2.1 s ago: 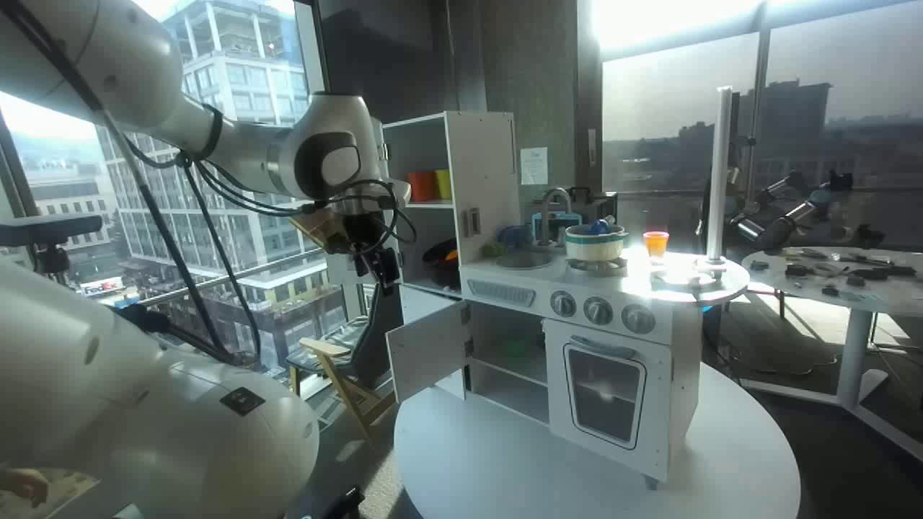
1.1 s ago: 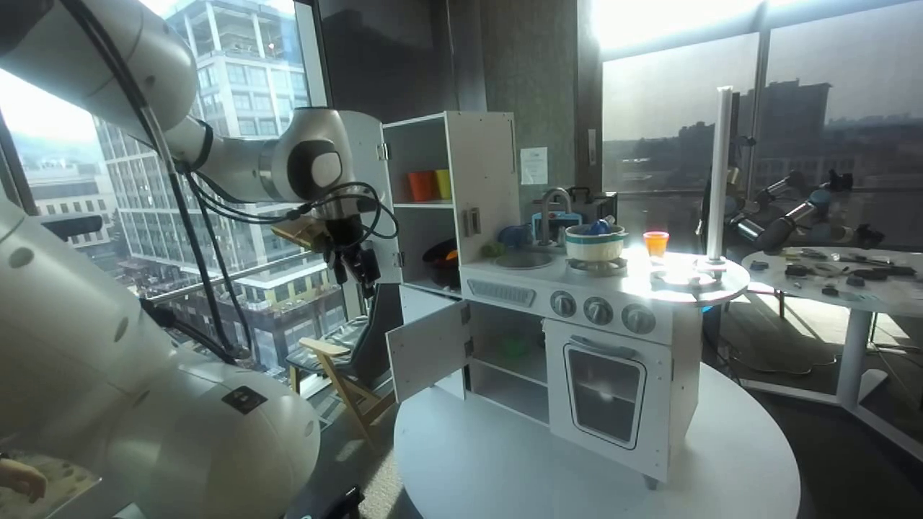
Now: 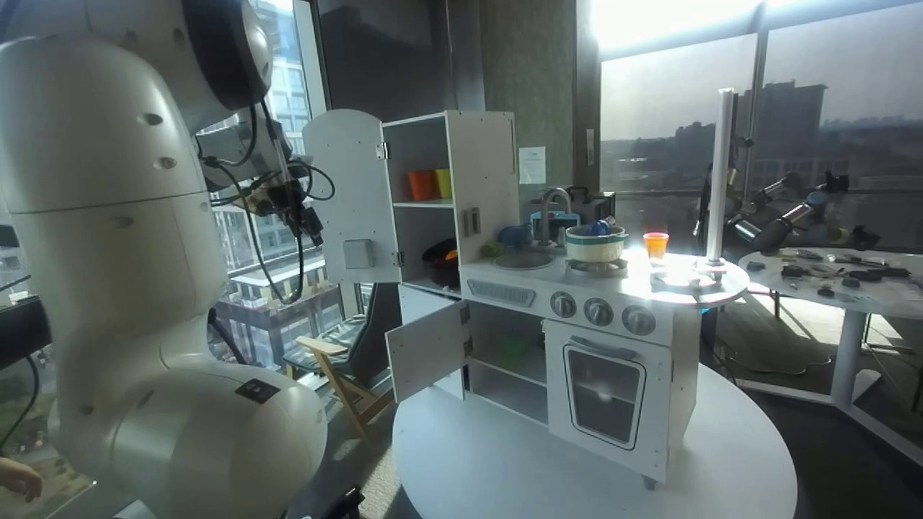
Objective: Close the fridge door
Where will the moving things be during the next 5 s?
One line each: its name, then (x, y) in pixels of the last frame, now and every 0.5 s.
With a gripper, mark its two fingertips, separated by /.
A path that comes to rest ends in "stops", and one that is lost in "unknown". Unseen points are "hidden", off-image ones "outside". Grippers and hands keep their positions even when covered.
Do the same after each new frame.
gripper: (320, 245)/(301, 236) (310, 221)/(292, 211) (306, 182)/(291, 167) (306, 184)/(291, 170) (321, 150)/(310, 134) (349, 113)/(340, 97) (358, 105)/(348, 88) (362, 109)/(353, 92) (356, 114)/(345, 98) (353, 121)/(341, 105) (348, 119)/(337, 105)

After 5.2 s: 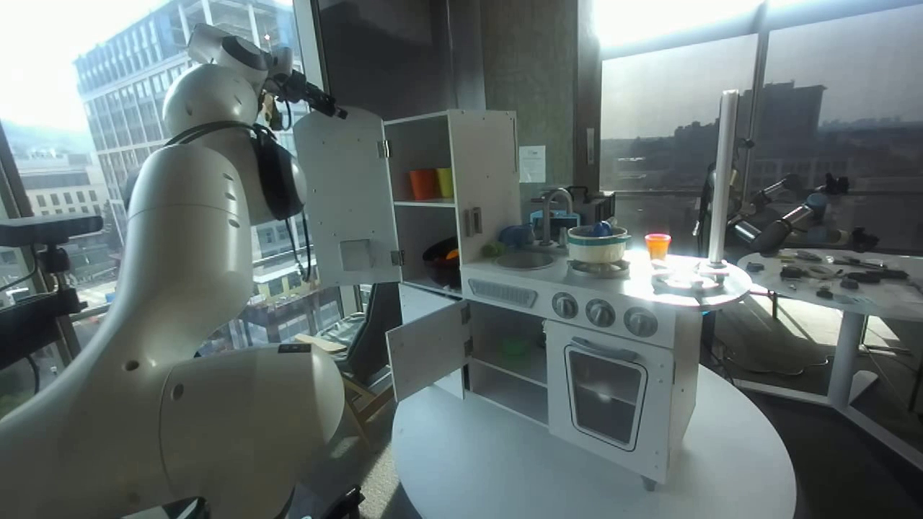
white toy fridge door: (349, 199) (348, 200) (347, 201) (346, 202) (345, 202) (346, 202) (352, 203) (363, 203) (379, 205) (412, 205) (418, 202)
gripper: (347, 115)/(336, 103) (353, 106)/(345, 99) (350, 74)/(344, 72) (314, 78)/(303, 81) (284, 119)/(267, 116) (311, 130)/(296, 125) (336, 113)/(325, 110) (340, 125)/(334, 122) (364, 140)/(361, 135) (387, 146)/(388, 138) (396, 147)/(401, 138)

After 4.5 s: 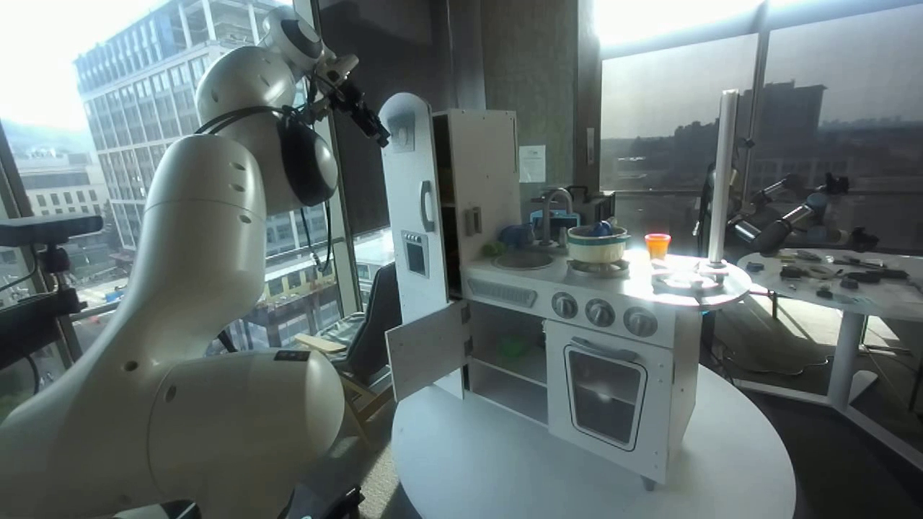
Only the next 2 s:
gripper: (388, 146)/(389, 138) (396, 147)/(400, 138) (396, 147)/(400, 138) (397, 161)/(403, 154) (401, 167)/(404, 168)

